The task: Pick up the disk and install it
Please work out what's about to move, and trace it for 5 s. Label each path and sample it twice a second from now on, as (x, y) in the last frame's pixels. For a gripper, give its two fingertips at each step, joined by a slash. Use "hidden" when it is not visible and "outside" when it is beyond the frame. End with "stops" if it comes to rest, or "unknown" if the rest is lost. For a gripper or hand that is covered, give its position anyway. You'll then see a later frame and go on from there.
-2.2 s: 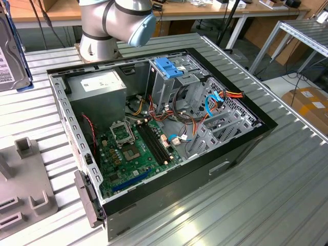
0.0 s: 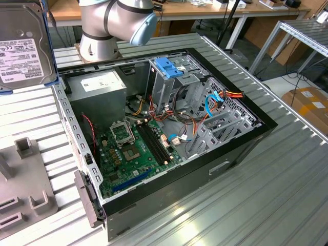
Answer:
hard disk in blue caddy: (22, 47) (26, 46) (31, 45) (35, 45) (38, 44) (47, 43) (56, 42) (64, 41) (71, 40) (78, 39) (85, 38)
gripper: outside outside outside (2, 18)/(6, 28) (9, 18)/(13, 27) (21, 17)/(25, 26) (31, 16)/(35, 26) (42, 16)/(46, 25) (49, 15)/(54, 24) (58, 14)/(63, 23) (64, 14)/(70, 23)

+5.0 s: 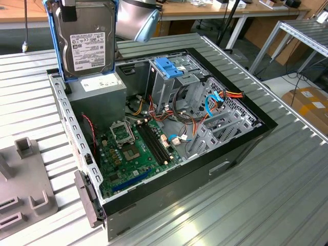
hard disk in blue caddy: (85, 38) (91, 38) (98, 37) (106, 36) (115, 35) (122, 35) (127, 34) (132, 34) (138, 33) (144, 32) (150, 32)
gripper: (64, 14)/(70, 23) (73, 13)/(79, 22) (82, 13)/(88, 21) (90, 12)/(96, 20) (100, 12)/(107, 19) (106, 11)/(112, 19) (111, 11)/(117, 19) (117, 11)/(124, 18) (123, 10)/(130, 18) (130, 10)/(137, 17) (136, 9)/(143, 17)

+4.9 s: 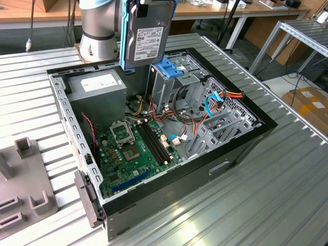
hard disk in blue caddy: (148, 32) (158, 31) (166, 30) (172, 29) (174, 29) (175, 29) (176, 30) (178, 32) (182, 36) (184, 38) (186, 39)
gripper: (135, 10)/(142, 17) (142, 9)/(149, 16) (155, 8)/(161, 15) (161, 8)/(168, 15) (164, 8)/(171, 14) (165, 8)/(172, 14) (166, 9)/(173, 16) (168, 11)/(175, 17) (171, 13)/(179, 20) (174, 16)/(182, 23) (176, 17)/(183, 24)

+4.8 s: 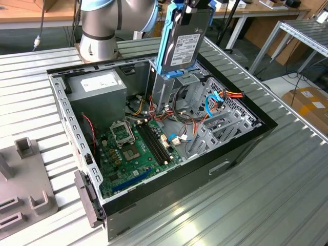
hard disk in blue caddy: (185, 39) (186, 40) (188, 41) (190, 43) (193, 46) (197, 50) (204, 57) (210, 62) (214, 66) (220, 72) (225, 76)
gripper: (175, 17)/(183, 24) (176, 18)/(184, 25) (178, 19)/(186, 26) (180, 21)/(188, 28) (183, 23)/(192, 31) (186, 26)/(195, 33) (196, 34)/(205, 42) (202, 39)/(211, 47) (207, 43)/(217, 52) (213, 48)/(223, 57) (219, 54)/(230, 63)

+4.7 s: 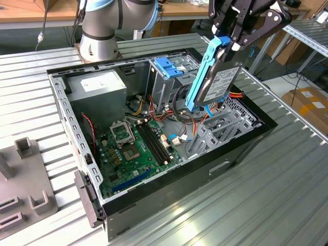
hard disk in blue caddy: (222, 75) (226, 77) (230, 80) (236, 82) (239, 84) (240, 86) (241, 88) (242, 90) (242, 93) (241, 95) (240, 95)
gripper: (215, 50)/(226, 60) (220, 54)/(231, 64) (224, 56)/(235, 65) (230, 57)/(241, 67) (236, 59)/(247, 69) (240, 61)/(251, 70) (242, 62)/(253, 71) (241, 65)/(251, 75) (238, 70)/(248, 79) (237, 72)/(247, 81) (237, 72)/(246, 82)

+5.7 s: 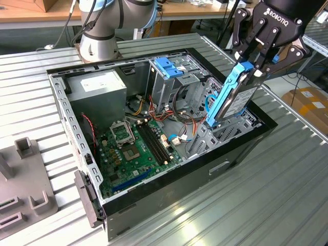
hard disk in blue caddy: (240, 95) (240, 96) (240, 97) (239, 97) (239, 98) (238, 98) (237, 101) (235, 104) (233, 107) (231, 111) (229, 114)
gripper: (237, 72)/(247, 82) (237, 73)/(247, 82) (236, 74)/(246, 83) (236, 74)/(246, 84) (235, 75)/(245, 84) (235, 76)/(245, 85) (235, 77)/(244, 86) (232, 81)/(242, 90) (229, 87)/(238, 96) (226, 92)/(235, 101) (226, 93)/(235, 102)

